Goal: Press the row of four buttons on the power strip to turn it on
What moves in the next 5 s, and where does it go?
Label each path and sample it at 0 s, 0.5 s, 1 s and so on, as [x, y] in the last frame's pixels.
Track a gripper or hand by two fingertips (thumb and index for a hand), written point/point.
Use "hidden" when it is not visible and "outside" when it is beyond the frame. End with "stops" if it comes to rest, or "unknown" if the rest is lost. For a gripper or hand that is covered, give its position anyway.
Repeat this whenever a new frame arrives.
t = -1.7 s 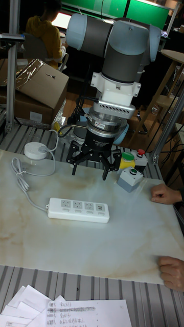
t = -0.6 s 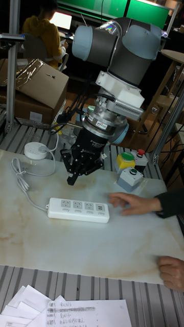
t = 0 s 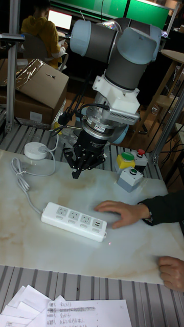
white power strip: [74, 222] [74, 222] [73, 223] [74, 224] [74, 214] [71, 212] [62, 236] [63, 230] [66, 220] stops
black robot gripper: [74, 177]/[76, 178] [70, 179]/[73, 180] [68, 180]/[70, 181] [70, 178]/[73, 179] [71, 180]/[74, 180] [69, 186]/[72, 187] [63, 198]/[66, 199] [59, 207]/[61, 208] [55, 214]/[58, 215] [55, 216]/[57, 216] [54, 218]/[57, 219]
human hand on the left: [112, 227]/[94, 209] [110, 213]/[95, 205] [108, 202]/[95, 201] [106, 200]/[96, 202] [103, 203]/[93, 195] [102, 210]/[90, 195] [107, 219]/[91, 211] [106, 213]/[92, 206] [104, 207]/[97, 201] [108, 214]/[107, 210] [108, 215]/[107, 211]
human hand on the right: [164, 259]/[160, 263] [137, 240]/[126, 249] [116, 225]/[98, 238] [116, 225]/[96, 239] [118, 222]/[104, 229] [119, 221]/[112, 221] [116, 226]/[111, 225] [108, 235]/[100, 239] [114, 225]/[107, 231] [133, 210]/[129, 216] [134, 211]/[129, 217]

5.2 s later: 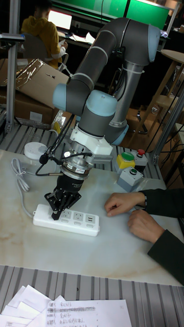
white power strip: [66, 220] [66, 220] [64, 219] [60, 218] [54, 219] [53, 220] [53, 220] [53, 219] [54, 217] [59, 216] [57, 217]
black robot gripper: [54, 219]/[57, 220] [53, 222]/[55, 223] [54, 222]/[57, 222] [59, 215]/[61, 215] [61, 217]/[63, 218] [57, 221]/[59, 222] [52, 223]/[54, 224] [51, 226]/[53, 227] [58, 220]/[60, 221] [64, 216]/[67, 217] [69, 217]/[71, 218]
human hand on the right: [134, 211]/[129, 217] [134, 211]/[129, 217] [123, 213]/[119, 219] [101, 218]/[96, 224] [99, 219]/[93, 224] [100, 220]/[93, 224] [100, 220]/[93, 224] [99, 222]/[92, 226] [95, 218]/[89, 222] [94, 215]/[92, 220] [98, 215]/[92, 220]

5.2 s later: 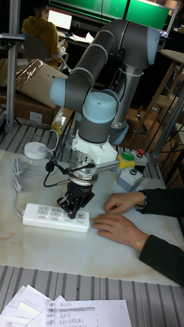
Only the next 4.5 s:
black robot gripper: [71, 218]/[73, 219] [71, 220]/[73, 221] [68, 223]/[71, 224] [69, 222]/[71, 223] [73, 216]/[75, 217] [74, 217]/[77, 217] [76, 219]/[78, 220] [77, 218]/[79, 218] [78, 201]/[81, 202] [72, 199]/[75, 200]
human hand on the right: [99, 216]/[92, 220] [101, 216]/[99, 221] [101, 216]/[99, 221] [101, 216]/[99, 221] [102, 215]/[101, 221] [102, 215]/[102, 220] [102, 215]/[102, 221] [102, 215]/[102, 221] [102, 215]/[101, 221] [93, 216]/[89, 223]

